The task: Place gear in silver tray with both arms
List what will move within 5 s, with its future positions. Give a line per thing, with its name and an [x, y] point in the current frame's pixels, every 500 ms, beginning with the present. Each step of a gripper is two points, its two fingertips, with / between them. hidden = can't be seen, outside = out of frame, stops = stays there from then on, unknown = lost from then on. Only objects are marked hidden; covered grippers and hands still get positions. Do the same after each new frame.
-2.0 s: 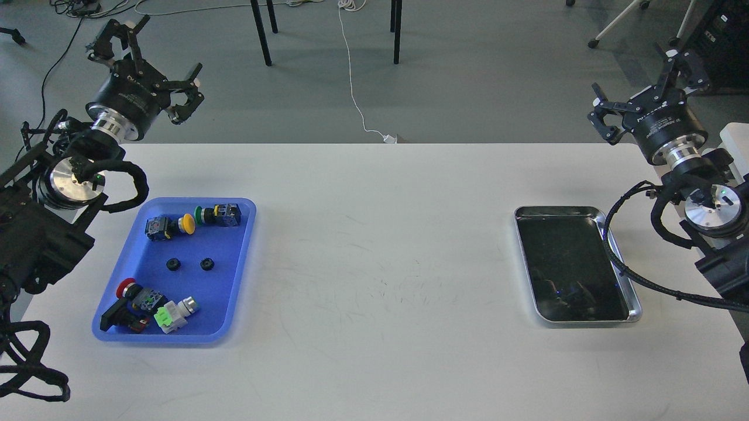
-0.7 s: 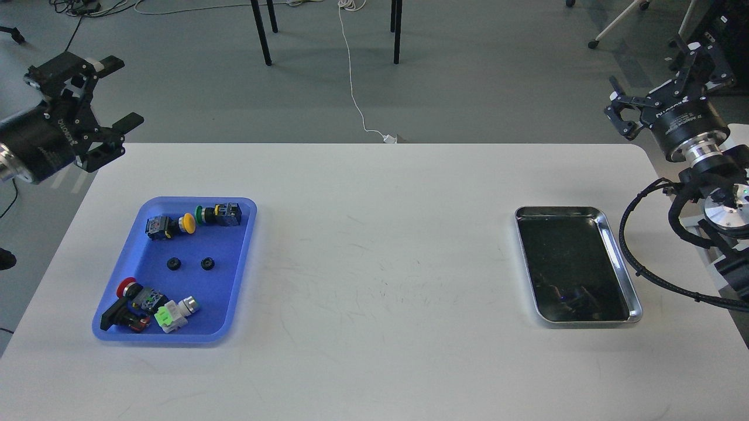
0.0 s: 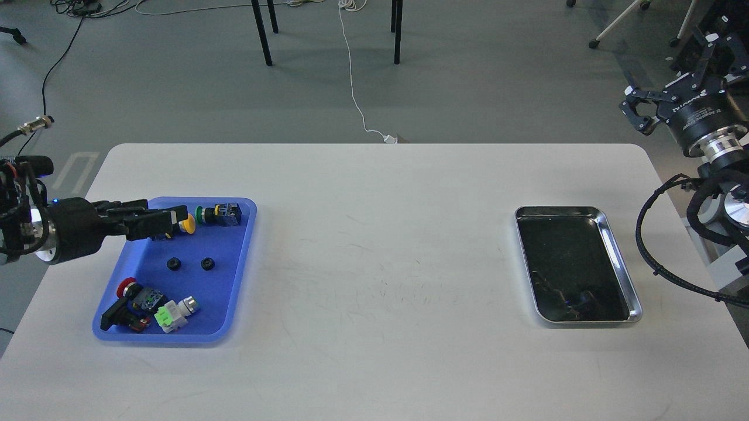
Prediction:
small black gear: [173, 264] [173, 264] [173, 264] [173, 264] [174, 264] [178, 260] [226, 192] [369, 199] [444, 260] [445, 275] [437, 269]
robot's left gripper: [183, 220]/[146, 212] [179, 258]/[153, 247] [181, 260]/[158, 251] [186, 261]/[166, 254] [179, 265]/[166, 260] [178, 262]/[167, 258] [227, 192]/[217, 185] [388, 210]/[380, 201] [459, 268]/[451, 258] [451, 282]/[441, 267] [439, 247]/[413, 221]
robot's right gripper: [693, 27]/[631, 68] [687, 28]/[625, 69] [688, 29]/[627, 70] [688, 31]/[627, 72] [687, 31]/[627, 72] [688, 31]/[627, 72] [700, 32]/[638, 73] [724, 61]/[662, 103] [714, 89]/[655, 131] [712, 90]/[655, 132] [714, 84]/[657, 128]

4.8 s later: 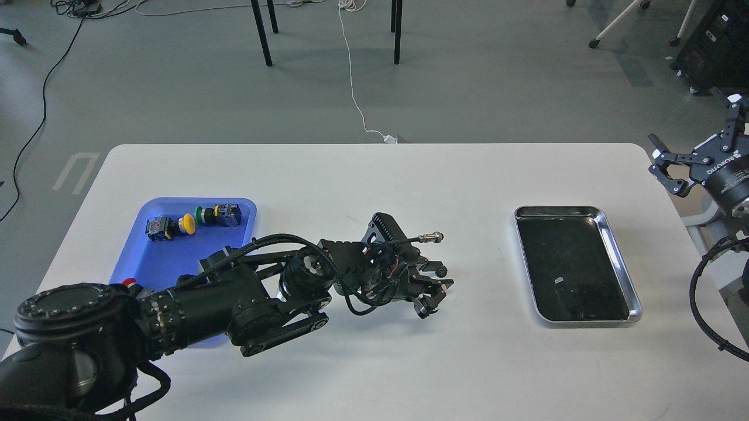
robot's left gripper: [454, 284]/[437, 259] [365, 119]/[337, 130] [218, 1]/[240, 56] [138, 12]/[184, 64] [137, 40]/[183, 88] [118, 25]/[168, 74] [119, 27]/[169, 76] [119, 27]/[169, 76] [119, 32]/[168, 81] [116, 32]/[165, 81] [126, 35]/[174, 84]
robot's right gripper: [712, 90]/[655, 132] [699, 34]/[651, 89] [488, 43]/[508, 84] [417, 182]/[457, 170] [410, 238]/[441, 218] [426, 262]/[448, 247] [430, 266]/[446, 254] [430, 267]/[444, 258] [435, 267]/[441, 263] [438, 224]/[443, 221] [569, 253]/[574, 250]

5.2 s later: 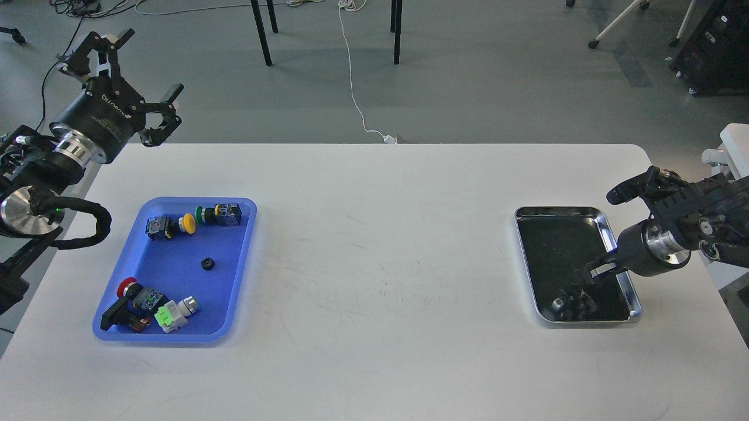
small black gear: [207, 264] [207, 264] [207, 264] [207, 264] [207, 264] [207, 264] [207, 264] [209, 264] [211, 264] [227, 233] [357, 202]
robot's left gripper: [128, 36]/[175, 85] [129, 38]/[176, 87] [163, 56]/[192, 111] [207, 177]/[177, 188] [205, 258]/[181, 243] [228, 264]/[207, 249] [224, 262]/[203, 249] [217, 269]/[203, 260] [215, 267]/[207, 263] [219, 232]/[212, 227] [369, 201]/[362, 194]
robot's right gripper: [582, 278]/[590, 274] [560, 275]/[590, 262] [538, 131]/[571, 139] [532, 74]/[529, 115] [554, 91]/[528, 136] [538, 83]/[511, 129] [537, 83]/[510, 129] [538, 82]/[511, 128] [542, 81]/[515, 127] [588, 67]/[560, 117] [662, 151]/[646, 199]

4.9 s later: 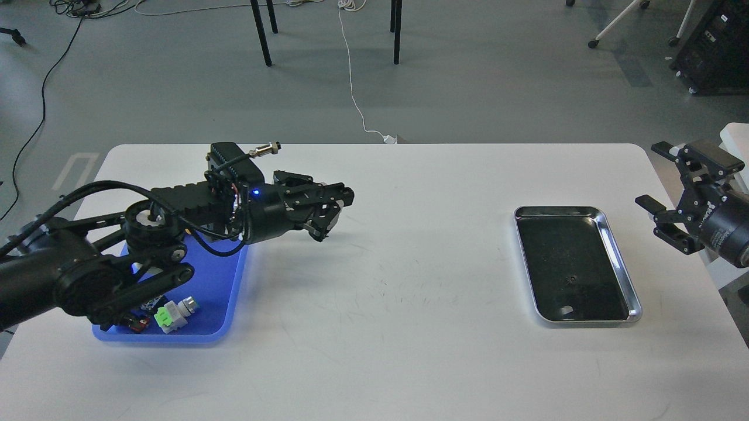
small black gear: [348, 195] [438, 255] [441, 267] [443, 279] [444, 281] [444, 281] [444, 281] hidden [444, 281] [445, 282] [446, 249]
robot's left gripper: [351, 198]/[344, 191] [445, 262]/[439, 254] [452, 282]/[445, 272] [450, 291]/[429, 263] [381, 128]/[352, 138] [210, 5]/[231, 56] [143, 1]/[189, 50] [130, 6]/[179, 54] [124, 12]/[173, 60] [115, 11]/[165, 59] [103, 7]/[153, 56]
robot's right gripper: [657, 145]/[640, 194] [679, 171]/[665, 219] [669, 168]/[656, 215] [663, 149]/[648, 197] [622, 86]/[615, 134] [456, 86]/[483, 114] [372, 240]/[407, 219] [419, 279]/[439, 253] [435, 291]/[448, 272] [444, 285]/[448, 280] [450, 248]/[453, 243]

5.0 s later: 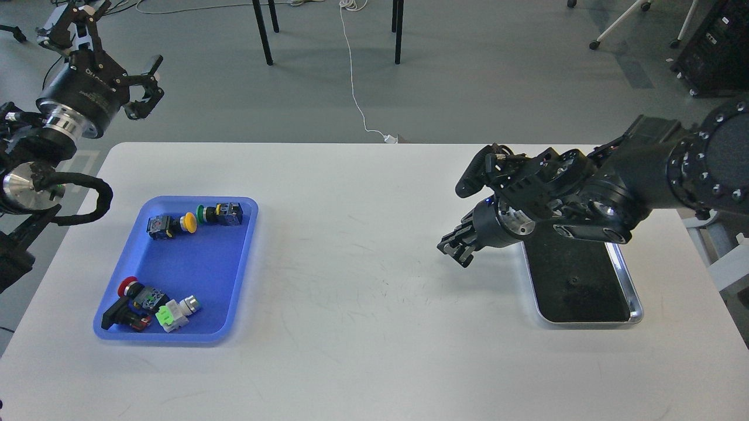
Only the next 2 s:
small black gear: [446, 248] [549, 241] [561, 246] stops
robot's left gripper: [103, 7]/[153, 56] [112, 11]/[162, 59] [113, 12]/[162, 60] [107, 9]/[157, 58] [124, 36]/[169, 81]
robot's right gripper: [453, 247]/[456, 242] [549, 240]/[554, 235] [556, 254]/[575, 228] [495, 185]/[528, 162] [475, 51]/[499, 75]

